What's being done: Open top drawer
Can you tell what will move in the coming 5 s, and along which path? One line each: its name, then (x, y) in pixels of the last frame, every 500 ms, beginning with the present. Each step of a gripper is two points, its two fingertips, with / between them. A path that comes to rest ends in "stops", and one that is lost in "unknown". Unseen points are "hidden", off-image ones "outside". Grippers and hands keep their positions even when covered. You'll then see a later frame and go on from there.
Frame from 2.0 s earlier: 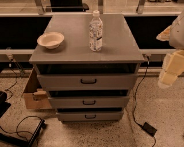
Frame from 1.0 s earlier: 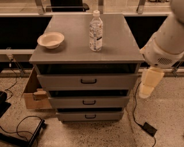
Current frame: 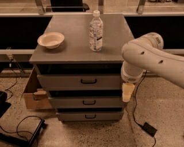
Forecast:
gray top drawer: (88, 78) (88, 78) (88, 78) (88, 80) (88, 83) (87, 85) (87, 85) (87, 87) stops
robot gripper: (126, 101)/(125, 69) (122, 98)/(122, 69) (116, 96)/(117, 70) (116, 92)/(117, 83) (117, 92)/(117, 88) (118, 92)/(118, 89) (120, 92)/(120, 90) (120, 96)/(120, 93) (120, 96)/(120, 92) (120, 99)/(120, 89) (121, 108)/(121, 78)

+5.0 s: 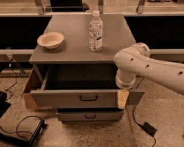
gray top drawer: (87, 87) (87, 87) (87, 87) (87, 91) (87, 94) stops
robot gripper: (121, 108)/(121, 78) (120, 108)/(119, 82) (115, 110)/(116, 95) (115, 111)/(116, 102) (116, 112)/(116, 109) (115, 111)/(115, 108) (115, 111)/(115, 108) (115, 113)/(115, 107) (116, 118)/(116, 106) (116, 122)/(117, 105) (117, 127)/(118, 108)

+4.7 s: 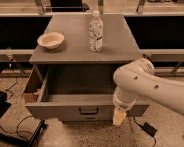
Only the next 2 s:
robot gripper: (116, 124)/(117, 105) (118, 128)/(118, 110) (119, 133)/(119, 116) (119, 136)/(120, 111) (119, 140)/(120, 105)

